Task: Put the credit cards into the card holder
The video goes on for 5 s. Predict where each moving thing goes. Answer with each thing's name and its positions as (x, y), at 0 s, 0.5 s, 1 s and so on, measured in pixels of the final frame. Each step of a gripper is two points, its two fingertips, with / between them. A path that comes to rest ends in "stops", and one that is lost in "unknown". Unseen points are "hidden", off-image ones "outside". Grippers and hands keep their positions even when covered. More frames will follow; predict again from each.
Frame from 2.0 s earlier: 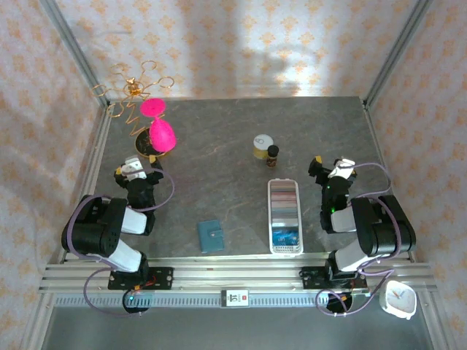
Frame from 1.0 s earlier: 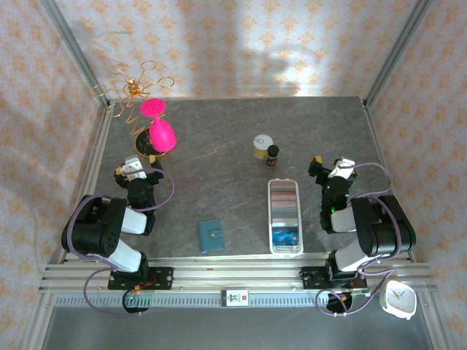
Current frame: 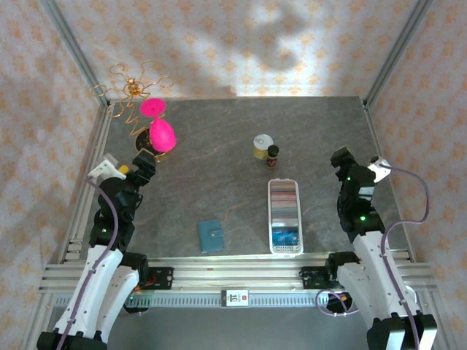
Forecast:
teal card holder: (211, 236) (211, 236) (211, 236) (211, 236) (211, 236) (214, 236) (219, 230) (227, 197) (223, 173) stops
robot's left gripper: (126, 165)/(144, 151) (172, 192)/(188, 184) (189, 223)/(201, 217) (189, 233)/(200, 228) (194, 236)/(204, 232) (202, 237)/(209, 234) (208, 233)/(209, 232) (219, 194)/(219, 194) (217, 172)/(217, 172) stops
robot's right gripper: (346, 150)/(363, 170) (288, 155)/(301, 162) (220, 212)/(222, 212) (217, 220)/(217, 220) (218, 222)/(218, 222) (220, 223)/(220, 223) (225, 223)/(225, 223) (227, 191)/(241, 192) (238, 171)/(252, 173) (229, 172)/(241, 175) (223, 171)/(235, 174)

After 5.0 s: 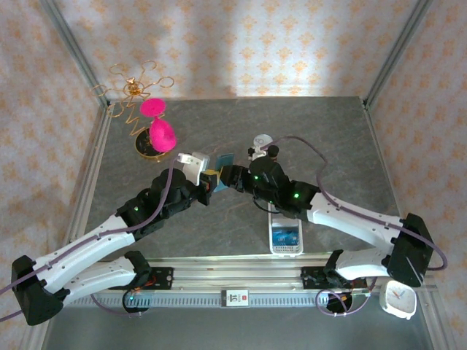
teal card holder: (223, 173) (223, 173) (223, 173) (228, 179) (230, 188) (229, 204) (227, 211) (225, 211) stops
robot's left gripper: (217, 173)/(218, 173) (216, 173)/(216, 173) (216, 173)/(216, 173) (221, 177)/(221, 177) (223, 186)/(223, 186) (222, 205)/(222, 205) (211, 209)/(219, 208) (204, 205)/(220, 202) (205, 208)/(223, 205) (205, 209)/(222, 207) (198, 205)/(215, 202)
robot's right gripper: (223, 171)/(235, 174) (240, 177)/(247, 179) (247, 179)/(259, 181) (241, 177)/(252, 178) (243, 183)/(247, 183) (242, 199)/(243, 199) (240, 207)/(240, 207) (235, 205)/(235, 205) (232, 203)/(232, 203) (232, 203)/(232, 203) (237, 204)/(238, 204)

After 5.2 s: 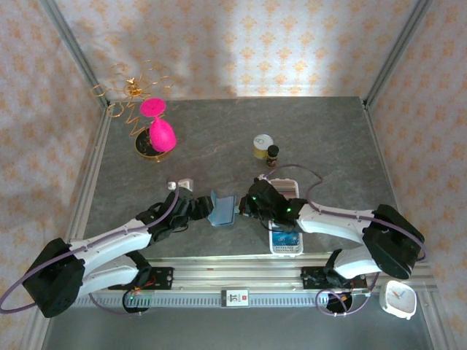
robot's left gripper: (195, 204)/(209, 201) (189, 213)/(198, 211) (189, 216)/(197, 214) (195, 215)/(204, 214) (197, 216)/(204, 214) (198, 216)/(204, 215) (200, 217)/(202, 216) (202, 216)/(203, 216) stops
robot's right gripper: (242, 204)/(242, 204) (245, 206)/(246, 206) (243, 200)/(252, 202) (222, 196)/(232, 197) (226, 209)/(236, 210) (230, 213)/(240, 214) (219, 212)/(230, 214) (211, 212)/(221, 215) (202, 202)/(210, 205) (216, 197)/(226, 201) (231, 213)/(242, 216)

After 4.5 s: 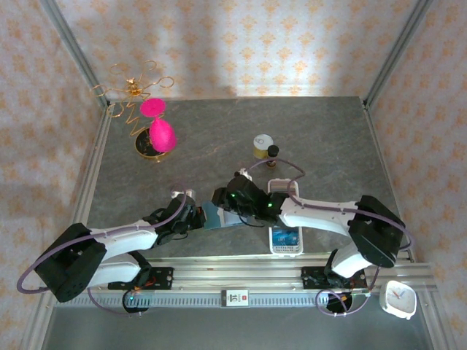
robot's left gripper: (203, 215)/(203, 215) (203, 215)/(203, 215) (203, 215)/(203, 215) (202, 216)/(204, 215) (202, 216)/(204, 215) (195, 217)/(202, 214) (179, 219)/(187, 216) (184, 205)/(193, 202) (206, 203)/(212, 201) (213, 206)/(218, 204) (213, 208)/(218, 207)
robot's right gripper: (215, 197)/(225, 200) (231, 213)/(242, 216) (222, 212)/(233, 215) (213, 212)/(223, 216) (207, 210)/(215, 214) (202, 208)/(210, 212) (190, 200)/(197, 204) (213, 173)/(227, 170) (255, 209)/(268, 181) (287, 233)/(288, 205) (286, 238)/(284, 211)

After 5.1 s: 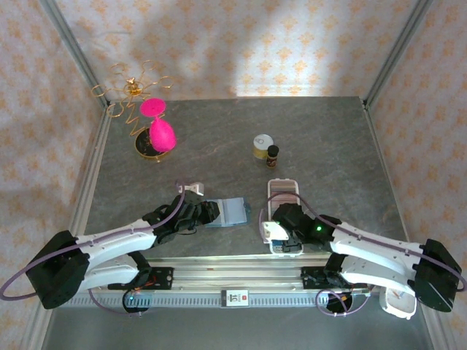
robot's left gripper: (213, 209)/(218, 207) (213, 210)/(218, 208) (213, 211)/(217, 210) (212, 214)/(216, 213) (212, 214)/(216, 213) (212, 215)/(215, 214) (212, 216)/(215, 215) (211, 216)/(215, 215) stops
robot's right gripper: (285, 238)/(283, 211) (285, 237)/(283, 210) (285, 231)/(284, 206) (285, 231)/(284, 212) (285, 227)/(285, 217) (285, 225)/(285, 219) (286, 225)/(286, 220) (286, 225)/(286, 220) (287, 223)/(287, 218) stops

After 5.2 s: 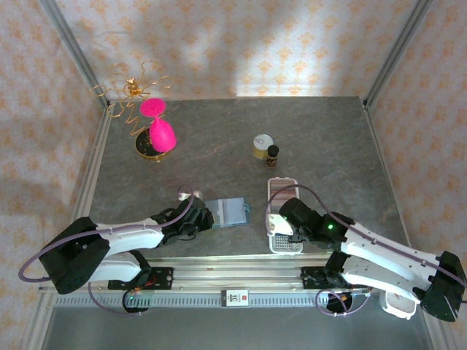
robot's left gripper: (210, 217)/(211, 217) (209, 217)/(211, 216) (204, 207)/(212, 205) (194, 209)/(206, 207) (197, 214)/(209, 213) (200, 215)/(205, 215) stops
robot's right gripper: (289, 220)/(289, 219) (287, 220)/(287, 219) (271, 204)/(271, 204) (248, 192)/(248, 192) (236, 207)/(236, 207) (231, 210)/(231, 210) (230, 210)/(230, 210) (229, 210)/(229, 210) (228, 210)/(229, 210) (226, 212)/(226, 212) (226, 213)/(226, 213)

